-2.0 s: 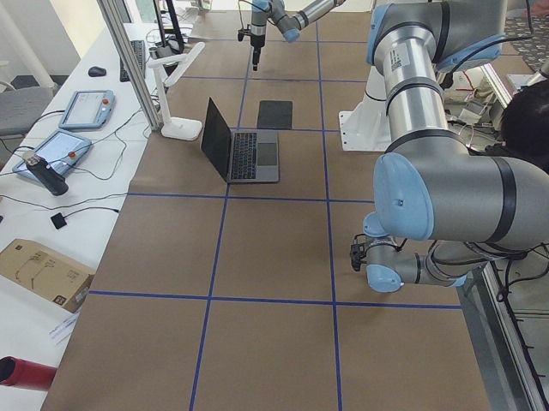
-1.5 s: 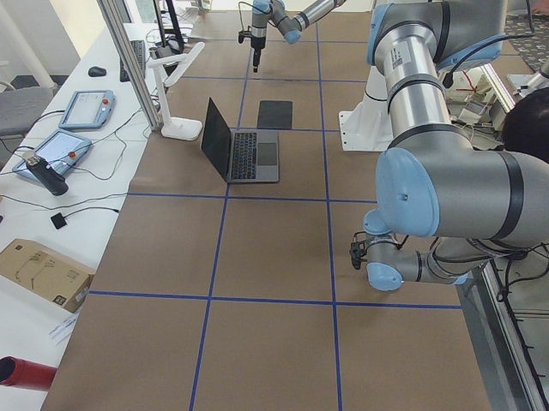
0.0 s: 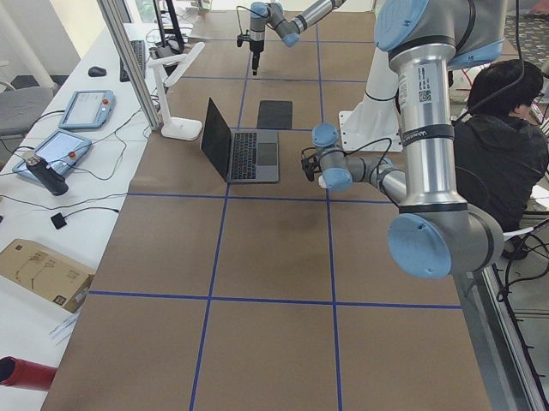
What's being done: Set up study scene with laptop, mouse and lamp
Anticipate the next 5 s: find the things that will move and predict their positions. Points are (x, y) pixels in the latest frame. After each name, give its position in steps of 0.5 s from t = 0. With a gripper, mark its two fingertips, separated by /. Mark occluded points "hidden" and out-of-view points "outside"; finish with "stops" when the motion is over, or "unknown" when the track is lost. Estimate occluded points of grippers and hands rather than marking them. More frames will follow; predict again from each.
white computer mouse: (329, 182) (315, 160) (300, 139) (284, 119) (271, 103) (269, 107) (270, 110) (273, 111) (277, 112) stops
robot's left gripper: (340, 189)/(335, 176) (312, 147)/(308, 136) (294, 124)/(290, 114) (282, 112)/(278, 103) (274, 108)/(272, 100) (270, 115)/(270, 108) (271, 117)/(272, 109) (274, 118)/(277, 111) (278, 118)/(281, 112) (279, 119)/(283, 108) (272, 113)/(275, 102)
robot's right gripper: (255, 76)/(257, 68) (255, 74)/(257, 67) (252, 65)/(254, 59) (250, 59)/(253, 54) stops

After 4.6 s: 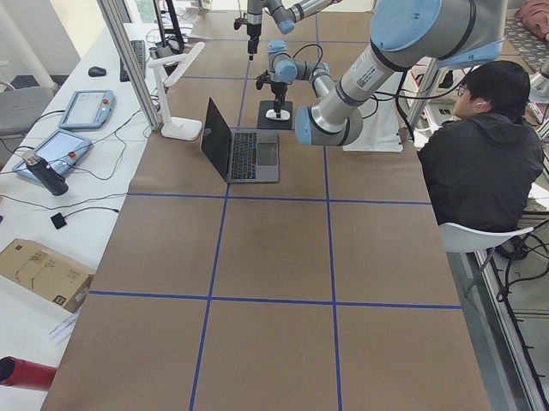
robot's left gripper: (279, 118)/(282, 108) (269, 112)/(273, 101) (260, 133)/(264, 118) (238, 184)/(246, 167) (209, 245)/(221, 221) (201, 281)/(213, 254) (201, 298)/(212, 270) (210, 312)/(220, 283) (217, 309)/(226, 279) (234, 295)/(241, 265) (244, 293)/(250, 263)
robot's right gripper: (252, 61)/(255, 54) (252, 60)/(255, 53) (254, 53)/(257, 47) (263, 38)/(264, 31) (269, 24)/(272, 20) (270, 19)/(273, 14) (275, 9)/(277, 3) stops

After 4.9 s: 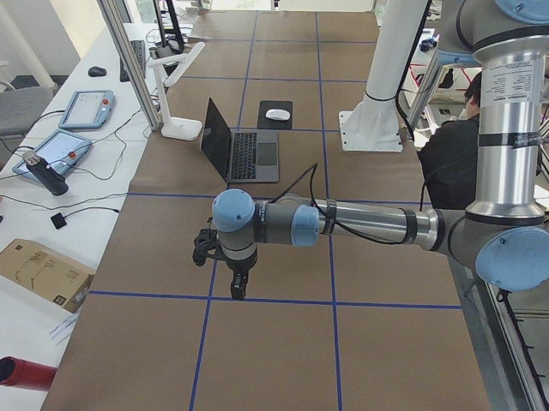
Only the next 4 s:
robot's left gripper: (244, 293)/(250, 263) (245, 294)/(251, 264) (245, 294)/(251, 264) (245, 296)/(251, 265) (245, 296)/(251, 265) (241, 296)/(247, 265) (234, 296)/(240, 266) stops

